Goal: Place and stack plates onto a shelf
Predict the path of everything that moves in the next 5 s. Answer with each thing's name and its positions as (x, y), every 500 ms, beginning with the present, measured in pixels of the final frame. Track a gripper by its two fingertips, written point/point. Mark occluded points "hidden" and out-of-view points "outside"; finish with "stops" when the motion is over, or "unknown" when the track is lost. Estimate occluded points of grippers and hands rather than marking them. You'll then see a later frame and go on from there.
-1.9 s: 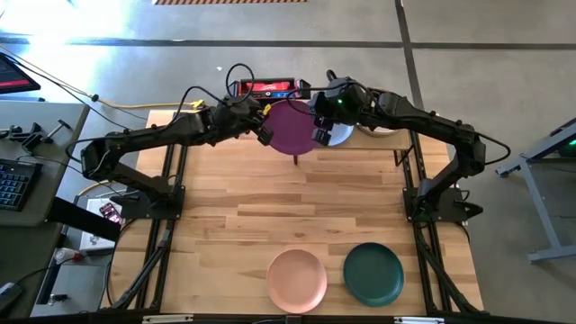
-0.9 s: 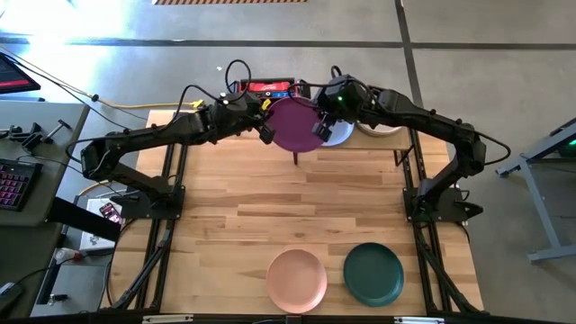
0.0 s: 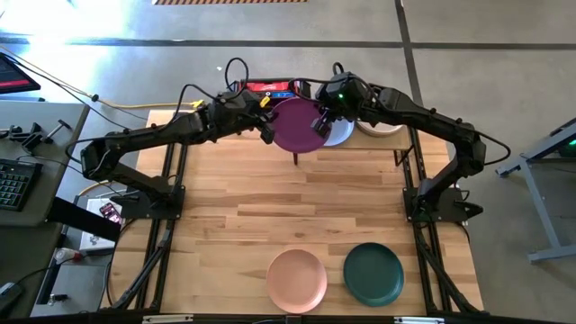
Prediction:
purple plate: (299, 125) (309, 116) (320, 101) (326, 96) (322, 110) (326, 116) (326, 116) (326, 118) stops
robot's left gripper: (274, 108)/(279, 113) (266, 98)/(271, 104) (256, 93)/(261, 99) (255, 100)/(259, 106) (253, 102)/(257, 109) (252, 104)/(257, 111) (252, 104)/(257, 111) (252, 104)/(257, 111) (252, 104)/(257, 111) (252, 104)/(257, 111) (251, 109)/(255, 116)
robot's right gripper: (316, 105)/(316, 105) (326, 101)/(326, 101) (347, 81)/(347, 81) (348, 91)/(348, 91) (344, 103)/(344, 103) (347, 110)/(347, 110) (348, 109)/(348, 109) (348, 109)/(349, 109) (346, 111)/(350, 112) (347, 116)/(350, 117) (337, 144)/(340, 144)

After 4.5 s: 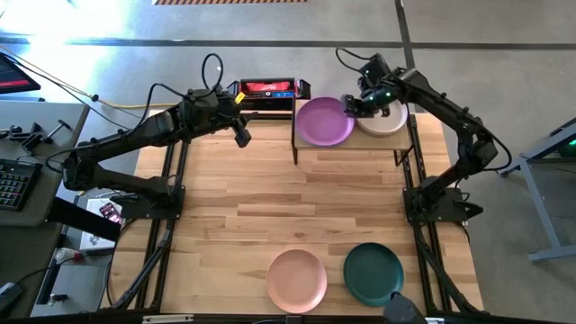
robot's left gripper: (252, 104)/(257, 111) (251, 109)/(255, 116) (249, 113)/(252, 120) (253, 127)/(256, 133) (254, 144)/(257, 149) (249, 164)/(252, 169) (249, 172)/(253, 176) stops
robot's right gripper: (347, 116)/(350, 117) (337, 144)/(340, 144) (332, 185)/(335, 182) (334, 202)/(336, 198) (343, 223)/(344, 218) (346, 238)/(346, 234) (345, 242)/(344, 236) (352, 254)/(349, 246) (360, 249)/(358, 242) (363, 251)/(361, 244) (366, 248)/(365, 247)

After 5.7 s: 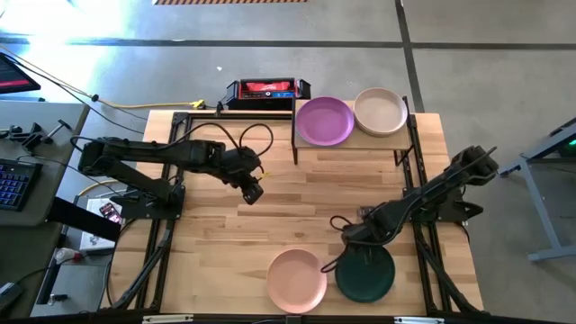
dark green plate: (364, 272) (356, 253) (339, 219) (323, 168) (321, 115) (326, 81) (328, 81) (327, 102) (325, 114) stops
robot's left gripper: (257, 183)/(260, 188) (257, 186)/(260, 191) (257, 178)/(260, 184) (256, 162)/(258, 168) (252, 151)/(254, 157) (246, 147)/(248, 153) stops
robot's right gripper: (363, 242)/(363, 242) (363, 228)/(363, 228) (357, 201)/(357, 201) (343, 160)/(343, 160) (346, 119)/(346, 119) (349, 93)/(349, 93) (359, 85)/(359, 85) (352, 104)/(352, 104) (351, 113)/(351, 113) stops

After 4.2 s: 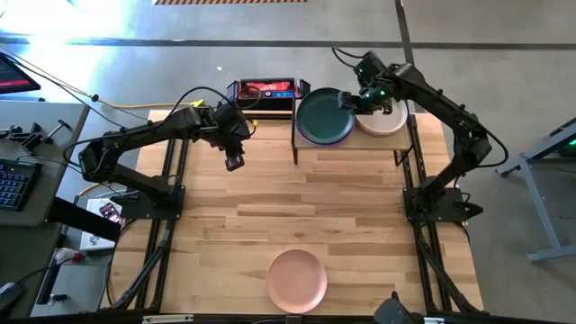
robot's left gripper: (242, 146)/(244, 152) (242, 146)/(244, 152) (242, 146)/(244, 152) (242, 146)/(244, 152) (242, 146)/(244, 152) (238, 149)/(240, 155) (238, 154)/(240, 160) (235, 163)/(238, 169) (237, 177)/(240, 183) (236, 194)/(239, 200) (233, 208)/(236, 214)
robot's right gripper: (351, 113)/(351, 113) (351, 114)/(351, 114) (351, 113)/(351, 113) (349, 113)/(353, 113) (352, 121)/(356, 121) (347, 135)/(350, 135) (335, 171)/(339, 170) (327, 196)/(331, 194) (324, 221)/(329, 215) (320, 236)/(325, 229) (319, 238)/(325, 231)

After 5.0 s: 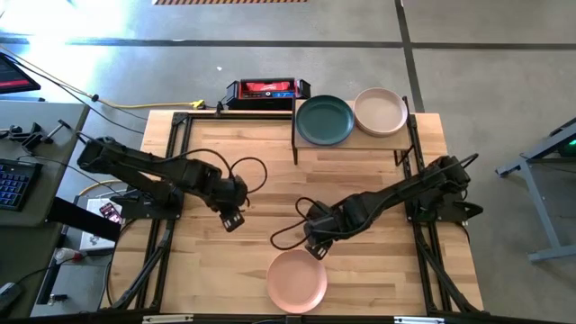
pink plate: (297, 281) (297, 281) (297, 281) (297, 281) (297, 281) (297, 281) (298, 281) (296, 282) (299, 272) (301, 241) (305, 167)
robot's left gripper: (233, 208)/(236, 214) (234, 219)/(237, 226) (237, 221)/(240, 228) (238, 219)/(241, 226) (238, 219)/(241, 225) (238, 219)/(241, 225) (239, 217)/(242, 224) (239, 217)/(242, 224) (239, 217)/(242, 224) (242, 210)/(245, 216) (245, 161)/(249, 168)
robot's right gripper: (319, 238)/(325, 231) (316, 240)/(322, 233) (314, 238)/(319, 231) (312, 249)/(317, 242) (311, 257)/(316, 250) (311, 260)/(316, 253) (311, 264)/(315, 258) (313, 261)/(313, 261) (314, 252)/(314, 252) (319, 221)/(319, 221) (329, 155)/(329, 155)

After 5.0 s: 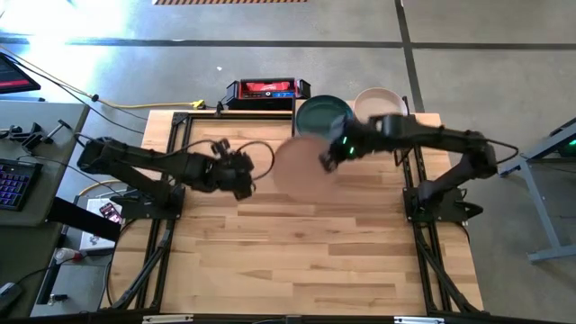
pink plate: (305, 167) (321, 112) (327, 106) (322, 112) (323, 116) (324, 117) (325, 119) stops
robot's left gripper: (245, 161)/(249, 168) (239, 124)/(242, 131) (237, 121)/(241, 127) (233, 122)/(236, 128) stops
robot's right gripper: (329, 155)/(329, 155) (348, 110)/(348, 110) (354, 107)/(354, 107) (349, 115)/(349, 115) (349, 119)/(349, 119) (350, 118)/(351, 118) (347, 120)/(351, 121) (350, 124)/(355, 125) stops

